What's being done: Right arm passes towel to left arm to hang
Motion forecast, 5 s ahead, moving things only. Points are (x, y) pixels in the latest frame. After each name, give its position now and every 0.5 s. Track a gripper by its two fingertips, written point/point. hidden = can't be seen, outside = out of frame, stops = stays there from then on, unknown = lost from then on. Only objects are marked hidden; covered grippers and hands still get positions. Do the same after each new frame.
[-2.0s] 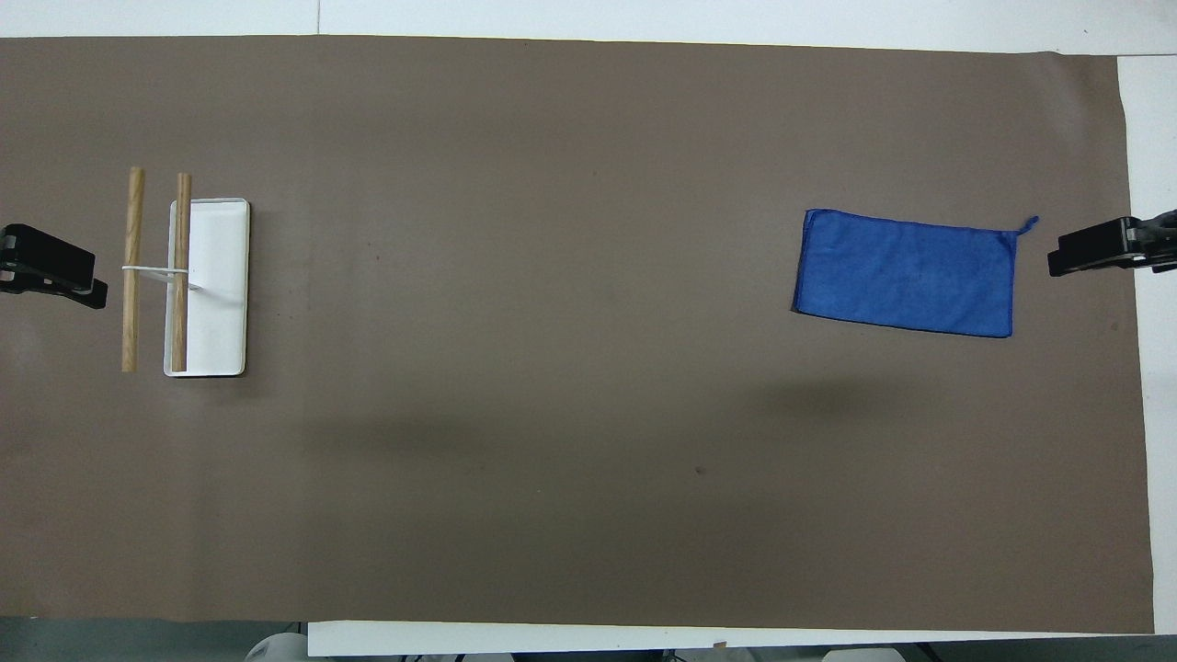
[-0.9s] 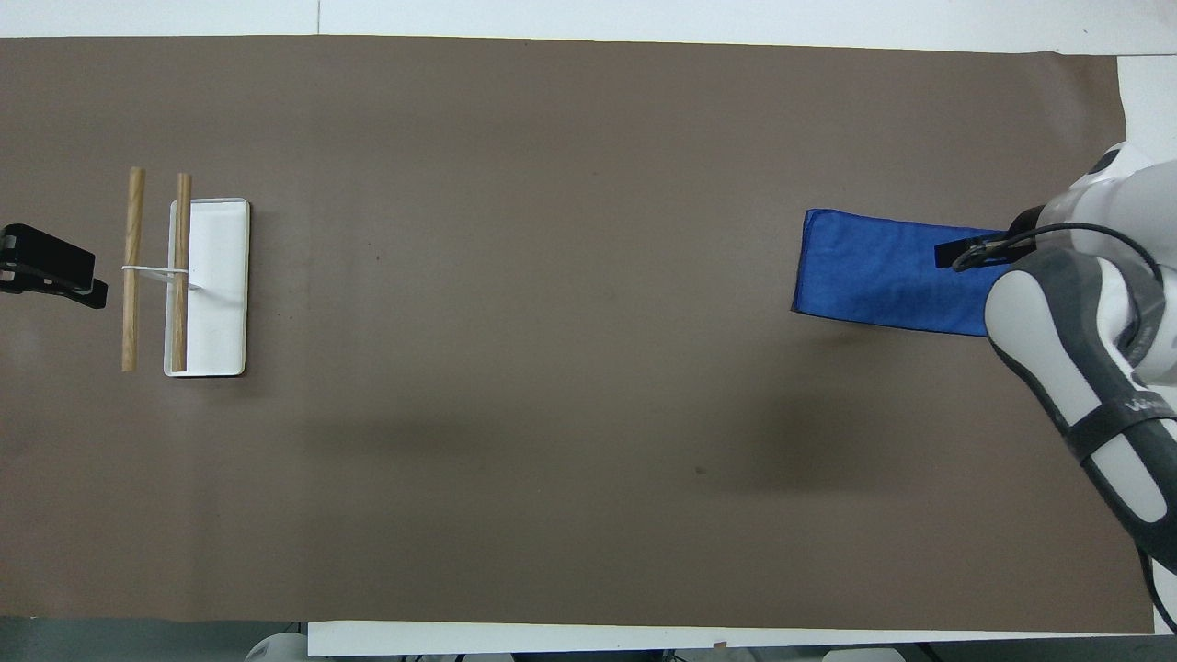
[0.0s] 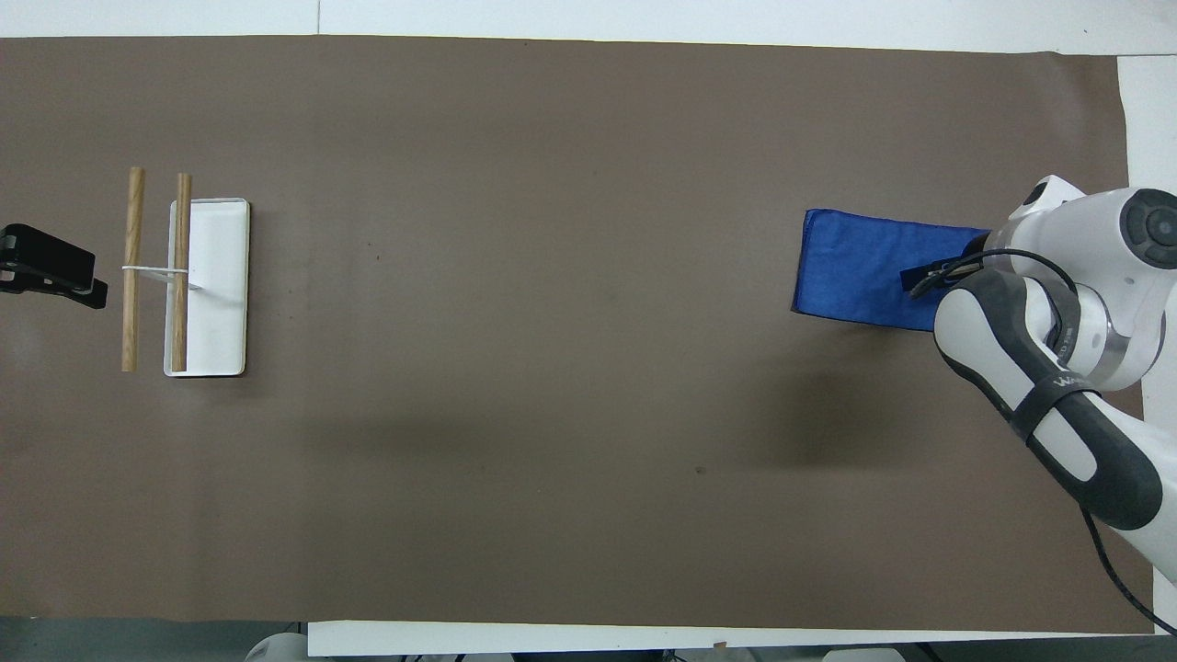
blue towel: (907, 274) (908, 274) (907, 274) (820, 289) (615, 311) (389, 295) (376, 300) stops
robot's left gripper: (92, 294)/outside (92, 294)/outside (92, 294)/outside (92, 294)/outside (92, 294)/outside (123, 297)/(21, 322) (202, 224)/(168, 309) (282, 235)/(277, 323) (329, 237)/(328, 319) (356, 267)/(356, 288) (353, 274)/(353, 276)
robot's right gripper: (964, 271)/(905, 281) (947, 273)/(910, 280) (927, 279)/(924, 279) (853, 285)/(850, 285) (639, 286)/(637, 284) (433, 269)/(431, 266) (403, 269)/(402, 265) stops

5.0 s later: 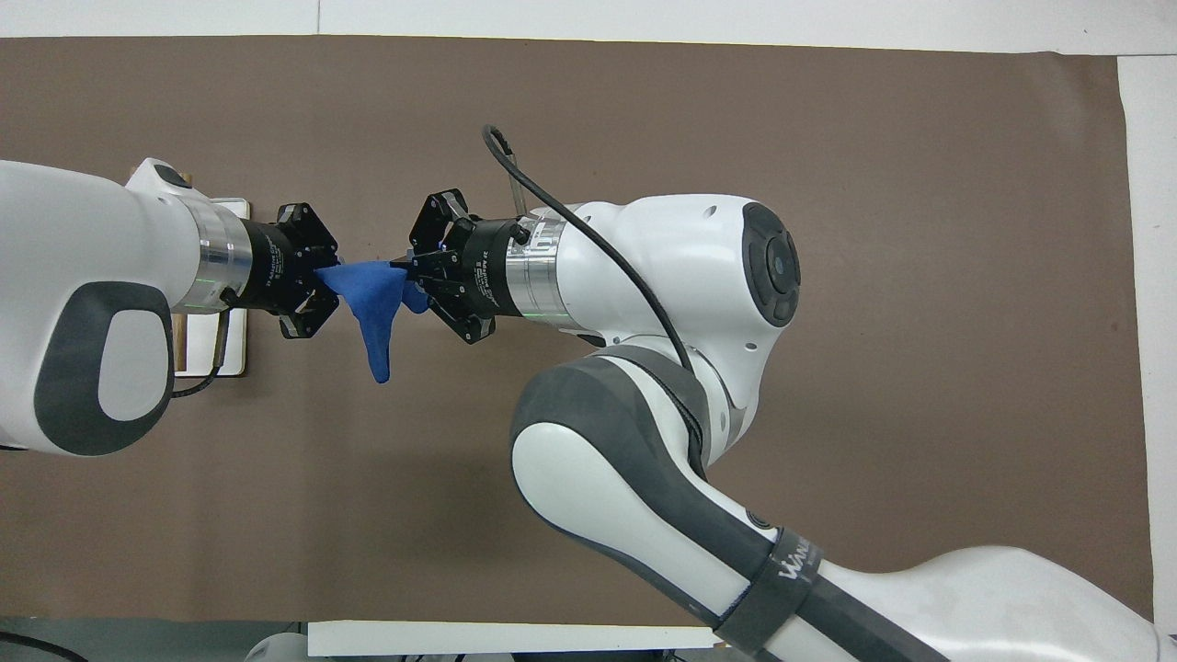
blue towel: (373, 305) (394, 302) (309, 235) (273, 248) (205, 225) (163, 214) (147, 212) (158, 217) (169, 222) (177, 224) (182, 224)
robot's left gripper: (353, 274)/(353, 276) (349, 255)/(349, 257) (284, 218)/(284, 220) (220, 217)/(220, 219) (136, 185)/(137, 187) (63, 164)/(63, 166) (29, 151)/(29, 154) (70, 192)/(70, 194) (57, 231)/(57, 235) (42, 223)/(31, 269) outside
robot's right gripper: (400, 270)/(399, 267) (424, 292)/(401, 239) (581, 267)/(523, 221) (850, 241)/(773, 231) (1048, 234)/(958, 233) (1114, 241)/(1013, 239) (1147, 234)/(1047, 236) (1145, 233)/(1045, 236) (1149, 231)/(1048, 233) (1161, 230)/(1058, 232) (1166, 230)/(1063, 232)

